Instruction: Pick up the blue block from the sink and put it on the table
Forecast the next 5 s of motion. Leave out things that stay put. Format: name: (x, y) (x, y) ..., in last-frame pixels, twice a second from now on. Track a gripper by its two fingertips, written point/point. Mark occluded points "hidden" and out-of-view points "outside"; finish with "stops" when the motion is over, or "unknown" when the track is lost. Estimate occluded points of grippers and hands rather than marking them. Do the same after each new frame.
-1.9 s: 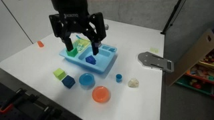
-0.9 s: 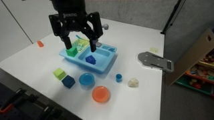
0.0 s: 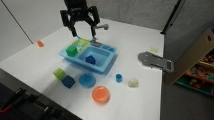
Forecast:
gripper: (94, 36)/(76, 37) (94, 32)/(79, 33) (89, 34)/(76, 32) (90, 38)/(77, 36) (93, 48)/(81, 45) (96, 56)/(84, 53) (95, 61)/(84, 57) (96, 58)/(85, 55) (96, 61)/(85, 57) stops

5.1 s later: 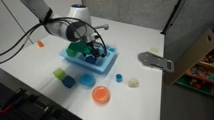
blue block: (91, 60) (91, 60) (91, 60) (91, 60) (91, 60) (91, 59) (91, 58) (92, 56) (93, 54) (95, 53) (103, 59)
gripper: (96, 60)/(86, 57) (96, 60)/(87, 56) (97, 61)/(88, 57) (96, 62)/(88, 57) (94, 62)/(86, 56) (94, 63)/(86, 57) (92, 63)/(87, 60) (92, 58)/(87, 55) (91, 53)/(86, 50) (95, 53)/(89, 50) (105, 61)/(99, 58)

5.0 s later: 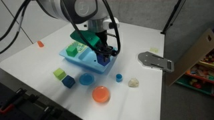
blue block: (103, 59) (114, 74) (118, 87) (118, 89) (118, 90) (117, 92) stops
gripper: (105, 61)/(99, 58) (116, 76)/(109, 71) (120, 89)/(113, 83) (121, 97)/(114, 91) (120, 94)/(113, 88) (119, 94)/(113, 88) (121, 93)/(110, 84) (117, 80)/(106, 73) (110, 67)/(99, 63) (101, 59)/(89, 55) (88, 50)/(76, 47)

